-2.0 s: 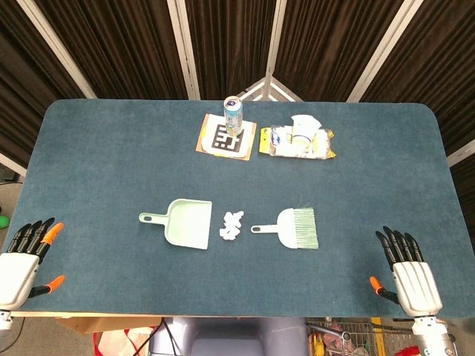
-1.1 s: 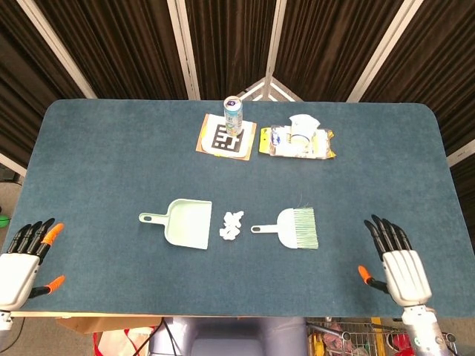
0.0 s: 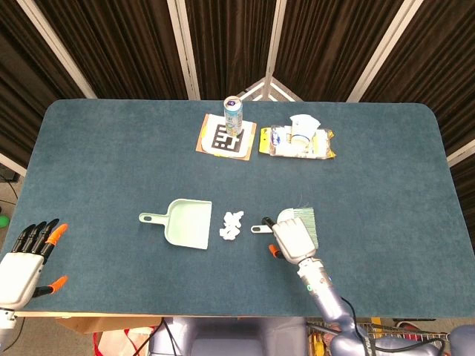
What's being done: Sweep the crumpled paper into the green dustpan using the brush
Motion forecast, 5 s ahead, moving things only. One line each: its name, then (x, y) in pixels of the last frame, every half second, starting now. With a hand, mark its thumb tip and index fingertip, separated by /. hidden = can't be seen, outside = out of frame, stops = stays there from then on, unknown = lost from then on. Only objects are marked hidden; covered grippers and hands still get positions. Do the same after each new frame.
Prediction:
green hand brush: (292, 228) (292, 228) (292, 228) (295, 230) (272, 228) (266, 218) (267, 214) (273, 208) (277, 209) (278, 209) (274, 213)
left robot hand: (66, 277)/(66, 225) (65, 277)/(64, 225) (65, 277)/(64, 224) (65, 277)/(65, 225) (65, 278)/(65, 226) (70, 277)/(73, 224) (93, 237)/(102, 196) (131, 231)/(139, 197) (145, 230)/(153, 200) (149, 230)/(157, 203) (154, 231)/(163, 205)
right robot hand: (271, 246)/(264, 220) (264, 240)/(260, 218) (266, 237)/(263, 220) (270, 237)/(268, 222) (255, 234)/(255, 218) (259, 220)/(258, 204) (262, 214)/(261, 199) (270, 208)/(269, 194) (274, 207)/(273, 193) (275, 207)/(275, 194) (272, 213)/(271, 198)

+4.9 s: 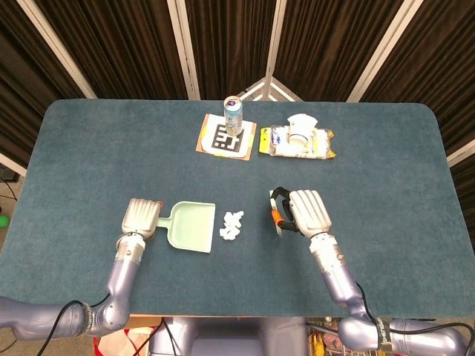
green dustpan: (186, 226) (194, 227) (204, 230) (210, 232) (209, 233) (212, 234) stops
green hand brush: (275, 212) (269, 218) (258, 226) (221, 245) (226, 234) (236, 246) (224, 248) (208, 248) (212, 243) (234, 231) (283, 206)
crumpled white paper: (232, 225) (232, 225) (233, 228) (206, 243) (209, 245) (211, 245) (213, 244) (215, 240) (218, 240) stops
left robot hand: (152, 231)/(161, 205) (161, 232)/(168, 206) (171, 234)/(179, 208) (177, 237)/(185, 211) (177, 237)/(184, 211) (180, 240)/(186, 214) (183, 243)/(188, 215) (184, 243)/(189, 215) (183, 246)/(187, 211) (172, 239)/(178, 199) (151, 227)/(154, 186)
right robot hand: (273, 211)/(272, 197) (265, 220)/(263, 206) (252, 230)/(250, 215) (216, 240)/(215, 225) (223, 226)/(225, 210) (231, 240)/(232, 225) (219, 243)/(220, 228) (207, 239)/(209, 223) (211, 231)/(214, 216) (232, 220)/(235, 205) (278, 203)/(280, 189)

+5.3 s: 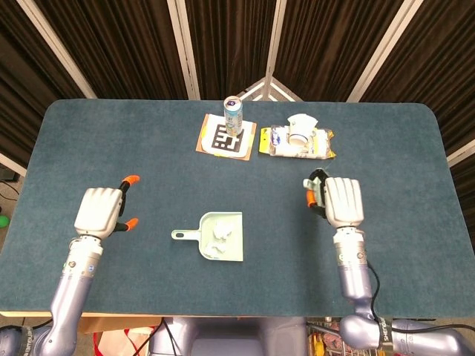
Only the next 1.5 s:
green hand brush: (315, 190) (316, 217) (313, 225) (313, 225)
left robot hand: (137, 220)/(138, 178) (123, 228)/(124, 177) (109, 244)/(108, 190) (76, 277)/(78, 225)
right robot hand: (309, 192)/(310, 179) (305, 231)/(301, 195) (309, 249)/(301, 207) (356, 273)/(354, 228)

